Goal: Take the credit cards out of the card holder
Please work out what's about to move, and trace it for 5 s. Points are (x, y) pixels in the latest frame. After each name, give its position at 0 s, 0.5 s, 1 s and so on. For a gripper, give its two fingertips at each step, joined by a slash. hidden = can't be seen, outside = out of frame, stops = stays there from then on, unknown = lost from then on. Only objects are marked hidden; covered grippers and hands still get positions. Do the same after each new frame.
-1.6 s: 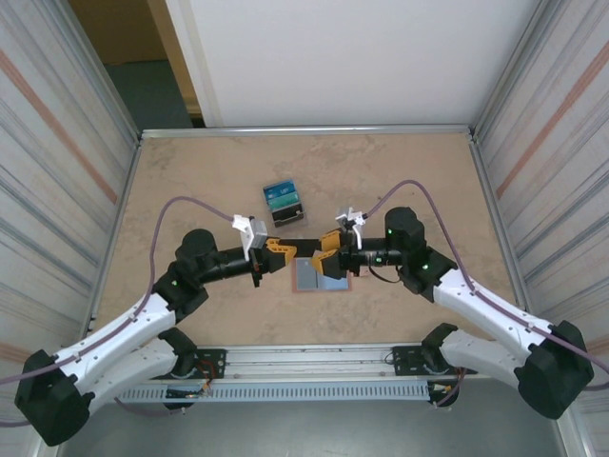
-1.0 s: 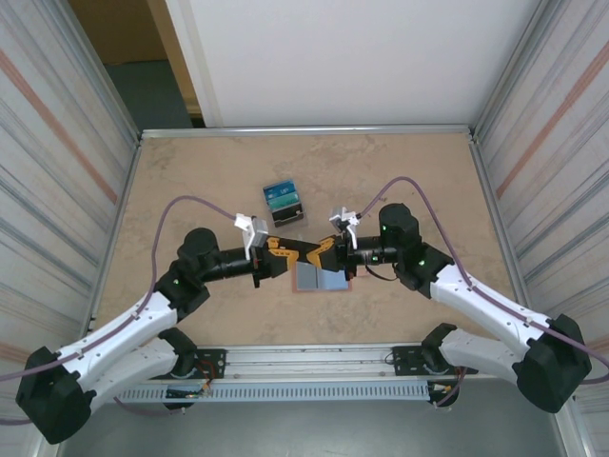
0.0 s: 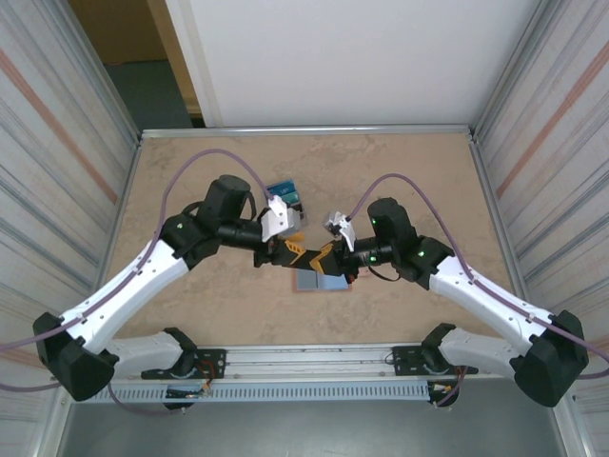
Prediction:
black credit card: (304, 259) (304, 253) (298, 232) (292, 207) (290, 207) (288, 213) stops
robot's left gripper: (303, 239)/(304, 251) (305, 253)/(305, 254) (296, 223)/(296, 224) (295, 201)/(295, 201) (295, 200)/(295, 200) (292, 203)/(295, 207) (282, 189)/(291, 202) (235, 203)/(266, 220) (216, 218)/(250, 225) stops
robot's right gripper: (311, 261)/(311, 260) (311, 259)/(311, 259) (319, 240)/(336, 224) (336, 223)/(366, 214) (345, 221)/(378, 216) (346, 223)/(379, 218) (331, 234)/(357, 229) (306, 263)/(320, 259) (293, 275)/(308, 269) (296, 280)/(312, 274) (299, 278)/(310, 274)

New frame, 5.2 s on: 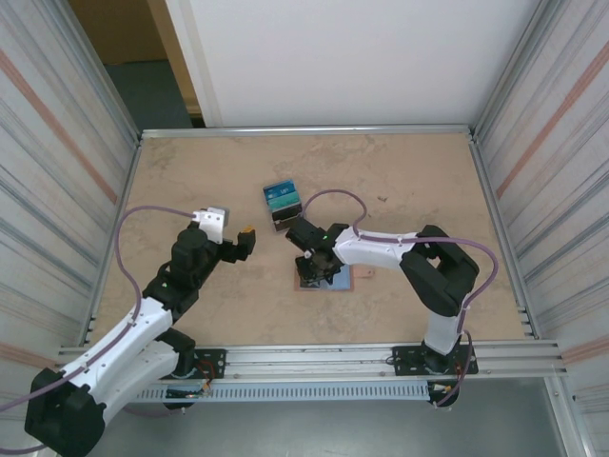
pink card holder with blue sleeves: (324, 274) (315, 282) (309, 287) (309, 287) (317, 283) stops
black credit card: (309, 274) (300, 281) (293, 286) (294, 287) (303, 287) (304, 287) stops
robot's left gripper: (215, 219)/(249, 226) (216, 219)/(250, 227) (217, 217)/(252, 226) (224, 218)/(259, 230) (228, 219)/(263, 233) (256, 243)/(284, 266) (269, 259)/(298, 279) (269, 268)/(298, 284) stops
robot's right gripper: (306, 275)/(313, 273) (301, 280)/(303, 279) (299, 284)/(305, 281) (316, 283)/(324, 280) (325, 272)/(333, 270) (341, 254)/(348, 254) (324, 273)/(329, 272) (312, 274)/(317, 274) (308, 279)/(313, 279) (310, 277)/(314, 277) (313, 278)/(317, 279)

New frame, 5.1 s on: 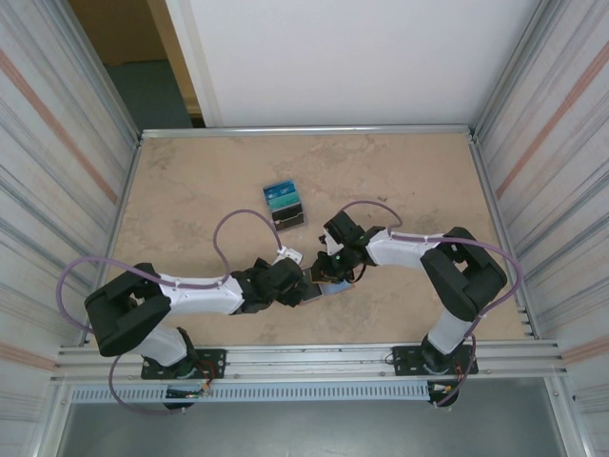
black credit card: (308, 284) (308, 284) (308, 283) (308, 282) (308, 281) (310, 280) (318, 277) (319, 276) (321, 276) (322, 274) (325, 268)
robot's left gripper: (272, 267)/(301, 283) (272, 267)/(301, 283) (271, 267)/(300, 283) (271, 267)/(300, 283) (272, 266)/(302, 282) (273, 266)/(302, 282) (273, 266)/(302, 282) (281, 258)/(309, 277) stops
robot's right gripper: (313, 278)/(317, 278) (314, 279)/(318, 279) (314, 278)/(315, 279) (314, 277)/(314, 277) (316, 275)/(317, 276) (318, 274)/(318, 274) (325, 271)/(326, 271) (326, 271)/(327, 271) (325, 271)/(326, 271) (318, 275)/(320, 276) (333, 262)/(333, 262)

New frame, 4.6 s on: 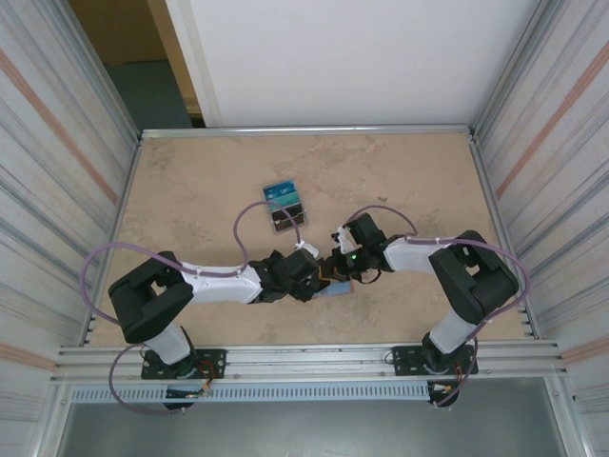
black credit card: (323, 274) (325, 266) (328, 258) (320, 252) (313, 256) (311, 257) (302, 248) (295, 239) (291, 234) (294, 243) (297, 250)
robot's left gripper: (286, 261)/(313, 280) (283, 261)/(311, 279) (271, 232)/(303, 248) (277, 219)/(294, 241) (299, 239)/(302, 258) (312, 254)/(312, 255) (299, 245)/(299, 246) (286, 233)/(286, 233) (283, 231)/(283, 231) (274, 225)/(283, 236) (286, 227)/(293, 242)
robot's right gripper: (320, 274)/(320, 274) (334, 259)/(334, 259) (336, 250)/(336, 250) (321, 251)/(321, 251) (315, 257)/(315, 256) (313, 261)/(314, 258) (324, 251)/(335, 235) (314, 236)/(321, 224) (301, 230)/(301, 228) (302, 237)/(302, 237) (306, 247)/(306, 247)

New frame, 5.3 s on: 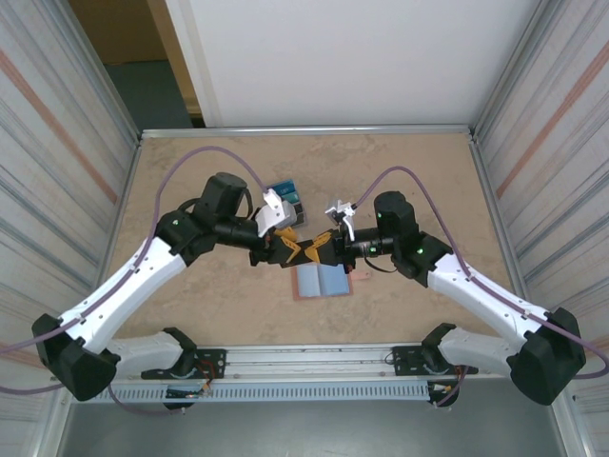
black credit card: (299, 252) (288, 236) (281, 208) (283, 209) stops
robot's left gripper: (297, 240)/(299, 249) (288, 231)/(288, 232) (282, 205)/(283, 205) (291, 197)/(291, 198) (291, 205)/(291, 206) (292, 206)/(292, 206) (291, 204)/(292, 206) (290, 203)/(292, 206) (288, 193)/(292, 200) (272, 187)/(287, 208) (236, 192)/(265, 213)
robot's right gripper: (306, 249)/(306, 249) (310, 248)/(319, 231) (322, 232)/(349, 216) (335, 225)/(366, 213) (338, 224)/(369, 212) (338, 223)/(369, 212) (338, 224)/(369, 212) (340, 223)/(371, 212) (345, 221)/(377, 211) (353, 219)/(386, 210) (367, 217)/(402, 212)

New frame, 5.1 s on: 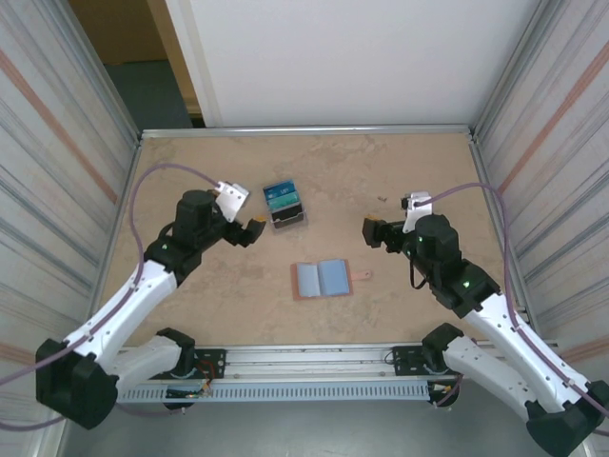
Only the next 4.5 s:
robot's left gripper: (229, 197)/(260, 216) (191, 219)/(227, 226) (176, 222)/(211, 223) (187, 212)/(221, 215) (193, 216)/(225, 220) (192, 210)/(222, 214) stops
robot's right gripper: (371, 214)/(407, 211) (383, 220)/(419, 220) (390, 212)/(427, 214) (399, 220)/(434, 223) (406, 217)/(441, 221) (423, 214)/(456, 222) (421, 215)/(452, 223) (407, 211)/(436, 213) stops

